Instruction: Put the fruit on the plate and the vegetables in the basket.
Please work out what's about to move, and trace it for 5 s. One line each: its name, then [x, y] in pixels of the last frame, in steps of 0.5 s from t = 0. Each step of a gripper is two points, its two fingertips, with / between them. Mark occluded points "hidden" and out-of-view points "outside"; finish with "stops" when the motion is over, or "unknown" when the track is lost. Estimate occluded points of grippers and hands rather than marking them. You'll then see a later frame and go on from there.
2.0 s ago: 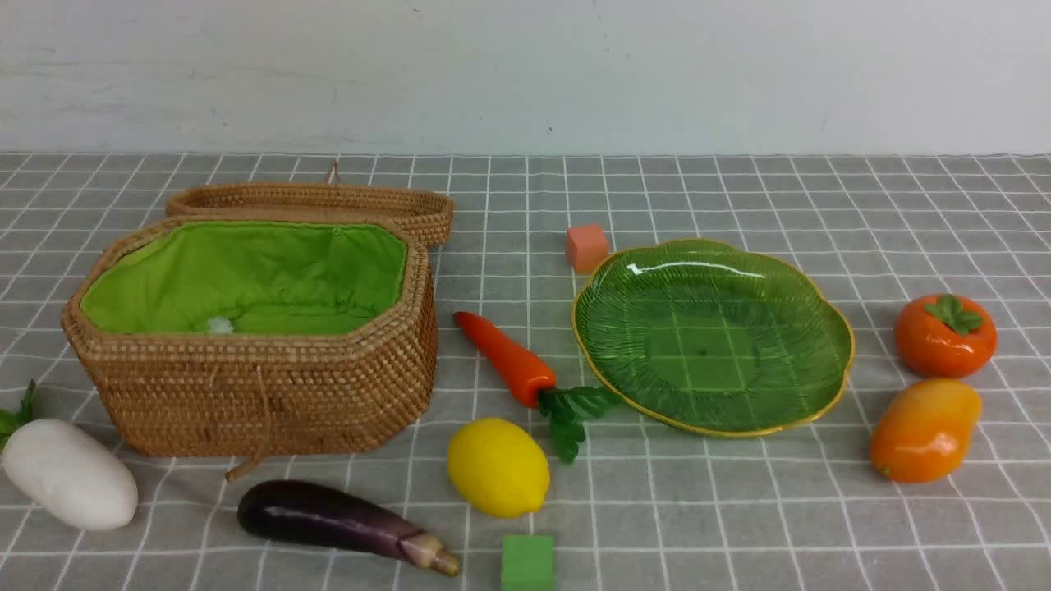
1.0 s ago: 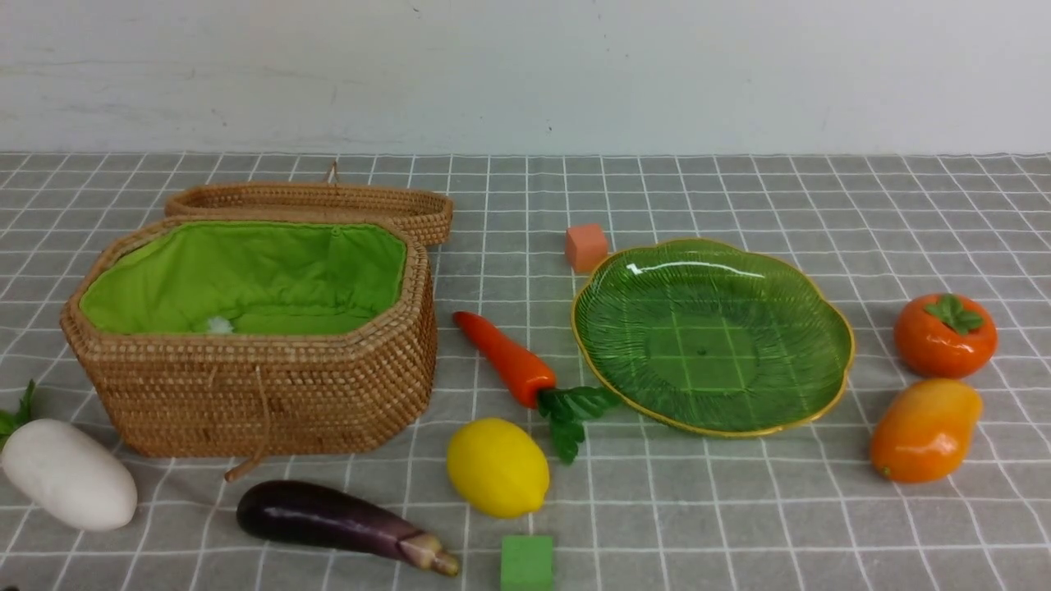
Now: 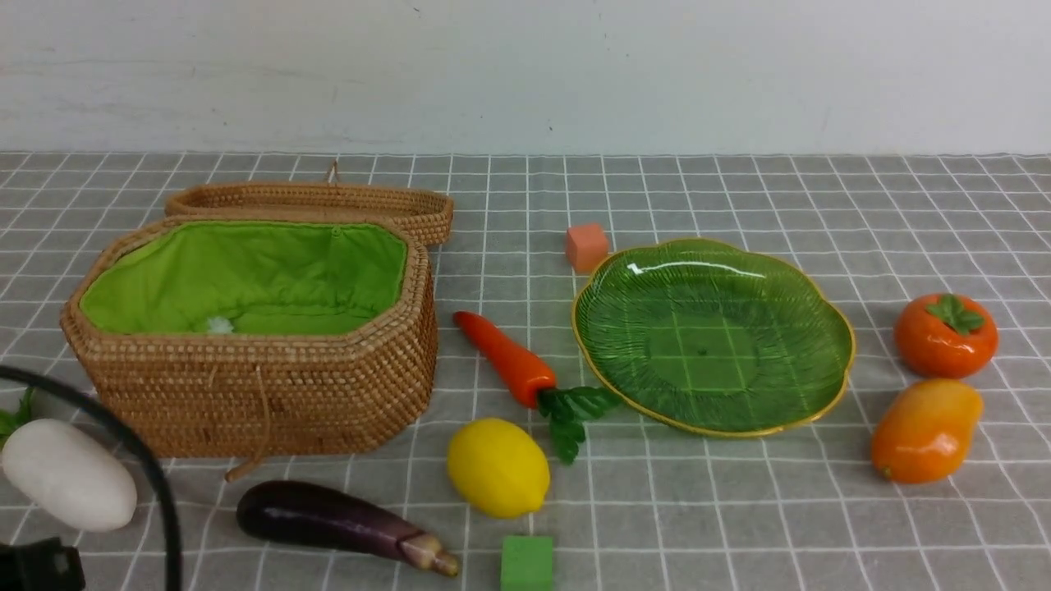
white radish: [64, 469] [59, 473] [53, 476] [48, 479] [34, 441] [124, 251] [241, 246] [279, 323] [282, 340] stops
purple eggplant: [340, 524] [340, 524] [340, 524] [340, 524] [340, 524] [340, 524] [340, 524] [340, 524] [340, 524] [311, 457] [264, 346]
robot's left gripper: [62, 577]/[62, 577] [44, 534]/[45, 534] [35, 522]/[81, 485] [24, 532]/[99, 468] [23, 508]/[84, 461] [42, 269]/[117, 272] [217, 256]/[248, 308] [188, 243]/[240, 276] [354, 576]/outside [392, 511]/[386, 576] [364, 500]/[364, 547]
robot's right gripper: outside outside outside [1042, 488]/outside [1029, 490]/[1039, 478] outside outside outside outside outside outside

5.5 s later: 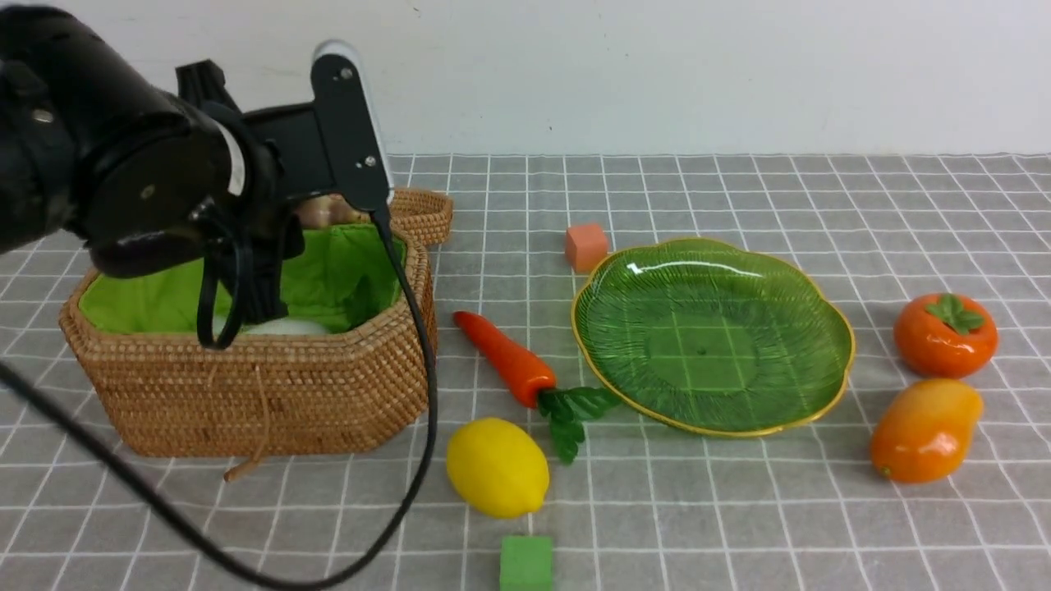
purple eggplant: [217, 235] [282, 302] hidden hidden hidden hidden hidden [297, 304] hidden [297, 304] hidden
yellow lemon: [498, 468] [498, 468] [498, 468] [498, 468] [504, 460] [520, 455] [543, 425] [645, 323] [702, 349] stops
robot's left gripper: [273, 195]/[285, 238] [269, 196]/[308, 279] [473, 453]/[483, 463] [505, 420]/[490, 510] [506, 420]/[487, 494] [529, 424]/[518, 500] [522, 420]/[529, 492] [661, 273]/[712, 323] [675, 289]/[739, 333] [562, 301]/[596, 308] [498, 349]/[562, 354]

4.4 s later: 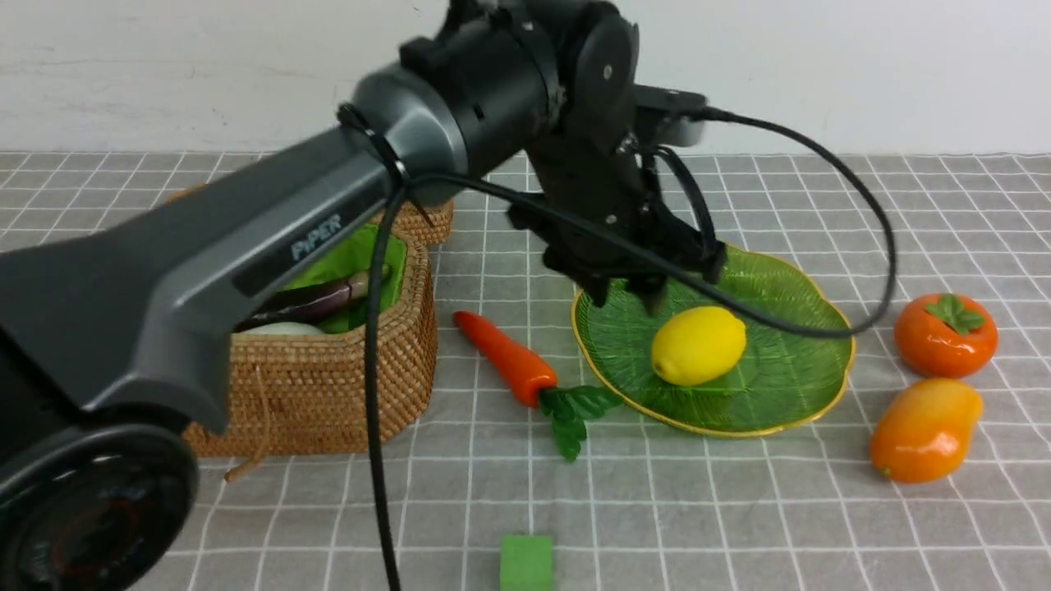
yellow lemon: [698, 345] [700, 343] [700, 343] [700, 347] [715, 366] [714, 362] [708, 353] [710, 356] [713, 360] [717, 365] [720, 367]
orange carrot with leaves: [525, 374] [525, 374] [529, 378] [533, 243] [362, 216] [254, 272] [259, 299] stops
orange mango: [926, 430] [926, 430] [926, 430] [926, 430] [926, 430] [926, 430] [926, 430] [926, 430] [933, 435] [928, 429] [838, 352]
robot's left gripper: [601, 292]/[648, 304] [498, 336]/[559, 341] [497, 383]/[553, 387] [517, 293]/[564, 301] [249, 188]/[282, 231] [214, 241]/[233, 289] [247, 216]/[286, 242] [245, 385]/[245, 385] [107, 484]/[107, 484] [109, 483]/[109, 483] [124, 406]/[124, 406]
robot's right gripper: outside outside outside outside outside outside outside [963, 432]/[1002, 435] [909, 387]/[987, 425] [899, 428]/[967, 457] [769, 314]/[827, 327]

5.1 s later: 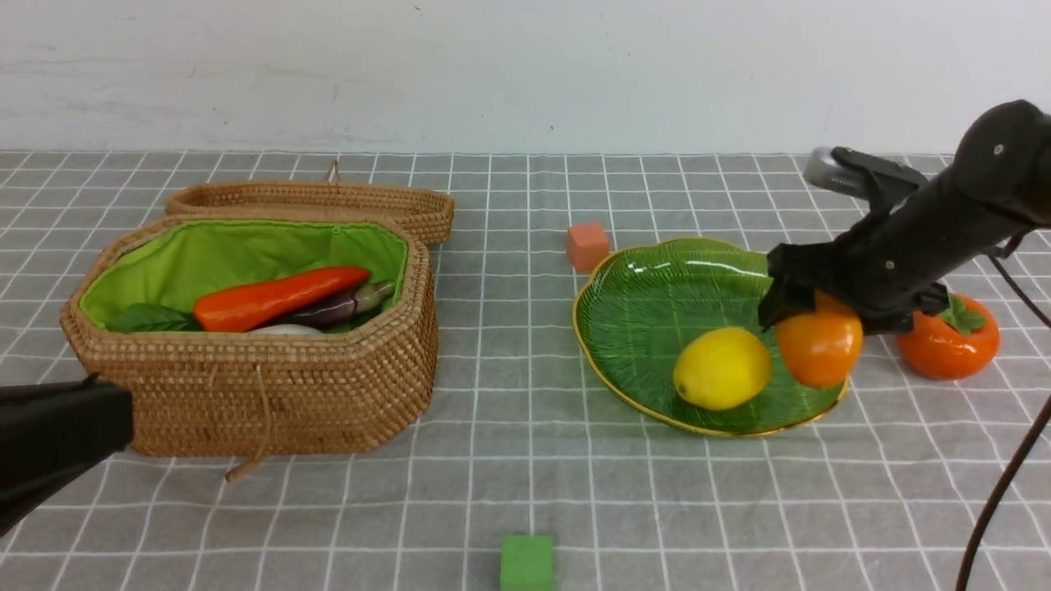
yellow lemon: [721, 368] [654, 350] [637, 355] stops
orange mango: [819, 337] [721, 281] [673, 307] [672, 294] [670, 282] stops
red-orange persimmon: [946, 337] [946, 337] [946, 337] [942, 313] [938, 290] [845, 321] [786, 346] [801, 343] stops
robot's left gripper: [123, 405]/[124, 405] [124, 407]/[124, 407] [126, 402]/[126, 402] [126, 390]/[126, 390] [126, 390]/[126, 390] [122, 387]/[122, 387] [104, 428]/[104, 428] [89, 544]/[89, 544] stops
robot's right gripper: [764, 319]/[823, 332] [929, 280]/[1004, 294] [953, 314]/[1009, 352] [899, 309]/[949, 344] [908, 297]/[957, 320] [744, 325]/[801, 332] [874, 260]/[921, 262] outside outside outside outside

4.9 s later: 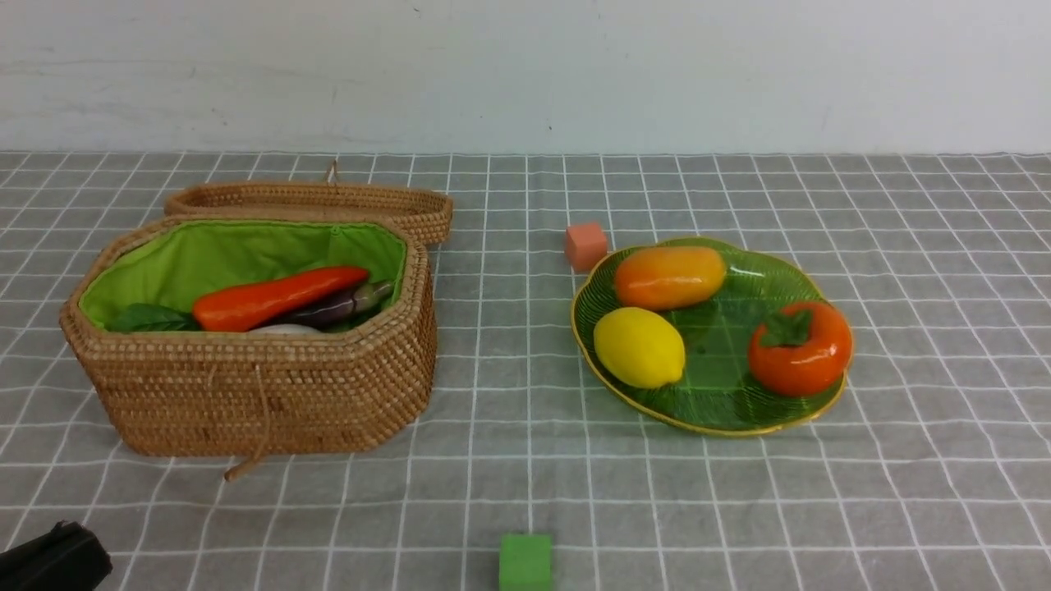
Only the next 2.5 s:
robot's left gripper: [93, 549]/[94, 549] [92, 548]/[95, 550] [91, 547]/[96, 551] [90, 544]/[96, 549] outside outside

